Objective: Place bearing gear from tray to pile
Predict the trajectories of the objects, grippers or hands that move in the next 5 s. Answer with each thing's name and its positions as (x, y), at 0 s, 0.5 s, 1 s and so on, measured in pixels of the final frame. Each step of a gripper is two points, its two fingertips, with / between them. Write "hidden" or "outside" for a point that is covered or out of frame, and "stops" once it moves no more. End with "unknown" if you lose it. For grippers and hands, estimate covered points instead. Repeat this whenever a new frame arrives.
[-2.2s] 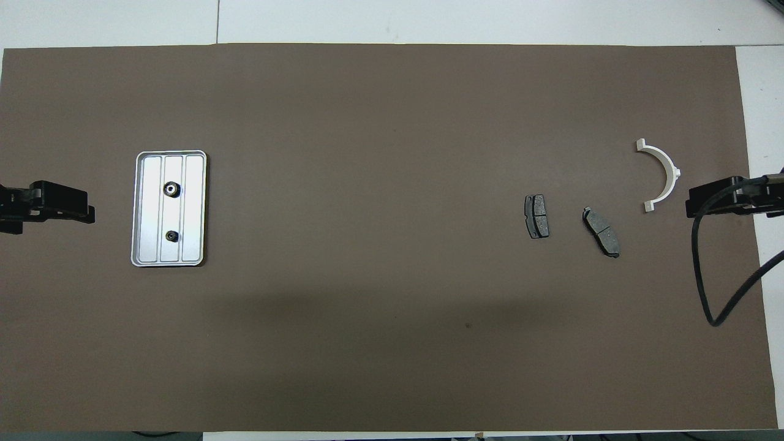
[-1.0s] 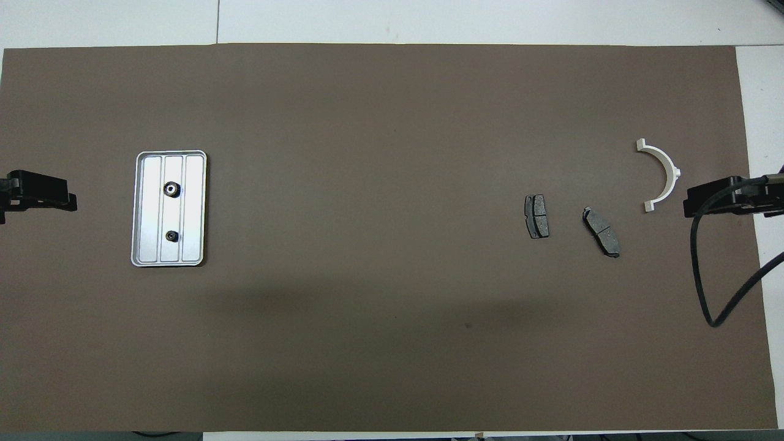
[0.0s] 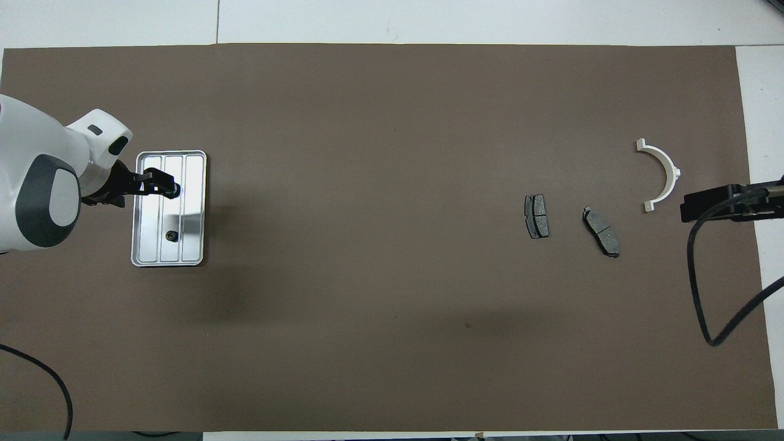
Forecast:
larger black bearing gear with silver centre: (172, 189) (172, 189) (172, 189) (174, 188) (228, 178) hidden hidden hidden (372, 221) (372, 221) hidden
robot's left gripper: (168, 191)/(123, 199) (177, 181)/(142, 188) (181, 181)/(151, 187) (182, 183)/(156, 188) (206, 166)/(191, 171) (352, 187)/(338, 195) (379, 202)/(366, 210) (377, 211)/(364, 219) (380, 208)/(347, 227) (275, 220)/(231, 235) (166, 219)/(134, 223)
robot's right gripper: (767, 209)/(688, 212) (765, 210)/(687, 212) (766, 209)/(690, 212) (765, 209)/(689, 213) (762, 211)/(686, 215) (761, 213)/(686, 216) (751, 213)/(676, 212) (667, 214)/(600, 206) (643, 216)/(578, 205) (538, 224)/(483, 207) (434, 238)/(387, 217)

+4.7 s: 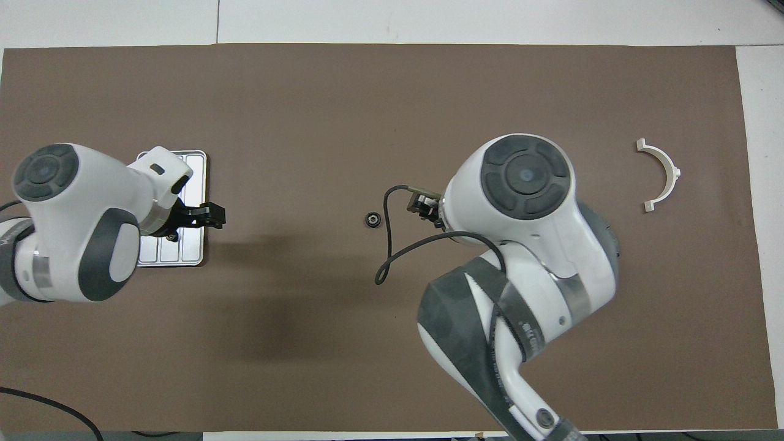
smaller black bearing gear: (172, 235) (172, 235) (172, 235) (174, 238) (169, 233) (153, 223) (153, 222) (164, 214) (263, 195) hidden hidden
robot's left gripper: (217, 221)/(176, 228) (174, 223)/(147, 226) (179, 230)/(156, 233) (179, 235)/(161, 237) (170, 230)/(159, 231) (155, 222)/(144, 224) (157, 220)/(145, 222) (168, 212)/(157, 215) (259, 194)/(248, 199) (379, 203)/(370, 209) (380, 214)/(371, 219)
robot's right gripper: (480, 235)/(429, 214) (411, 235)/(371, 217) (390, 221)/(355, 204) (391, 212)/(357, 194) (393, 221)/(359, 204) (391, 227)/(357, 210) (382, 221)/(367, 214) (393, 214)/(378, 208) (536, 137)/(517, 138) (583, 139)/(566, 141) (586, 144)/(571, 146)

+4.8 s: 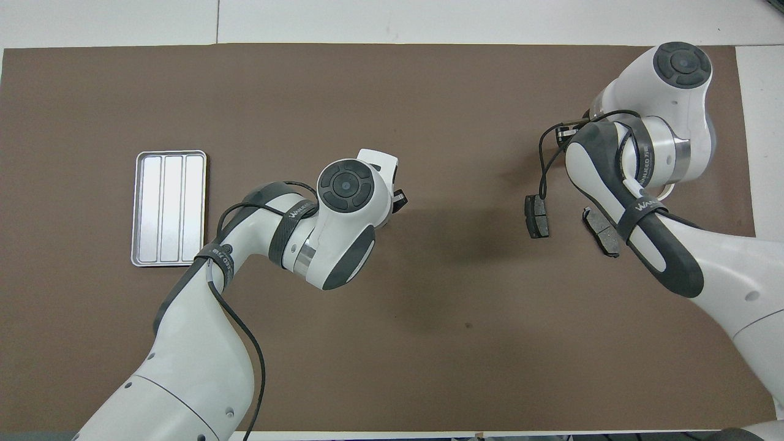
robot's left gripper: (380, 213)/(371, 218) (382, 208)/(359, 222) (250, 167)/(204, 192) (130, 189)/(75, 209) (128, 196)/(72, 215) (112, 203)/(52, 218) (100, 199)/(37, 215) (102, 201)/(39, 214) (112, 200)/(48, 208) (132, 199)/(67, 202) (130, 199)/(65, 201)
robot's right gripper: (584, 146)/(568, 147) (587, 143)/(572, 145) (566, 148)/(521, 148) (426, 208)/(382, 190) (386, 223)/(347, 205) (399, 214)/(362, 196) (397, 218)/(362, 202) (393, 218)/(365, 205) (381, 215)/(371, 210) (398, 207)/(387, 204) (519, 137)/(507, 137)

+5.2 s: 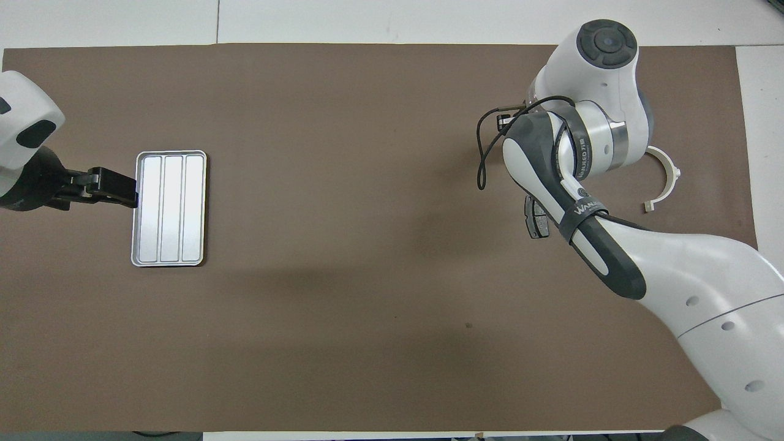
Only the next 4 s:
robot's right gripper: (526, 136)/(515, 136) (539, 139)/(529, 140) (548, 138)/(521, 141) (569, 128)/(526, 133) (610, 123)/(563, 127) (681, 140)/(618, 145) (756, 211)/(676, 216) (752, 224)/(675, 227) (736, 212)/(663, 215)

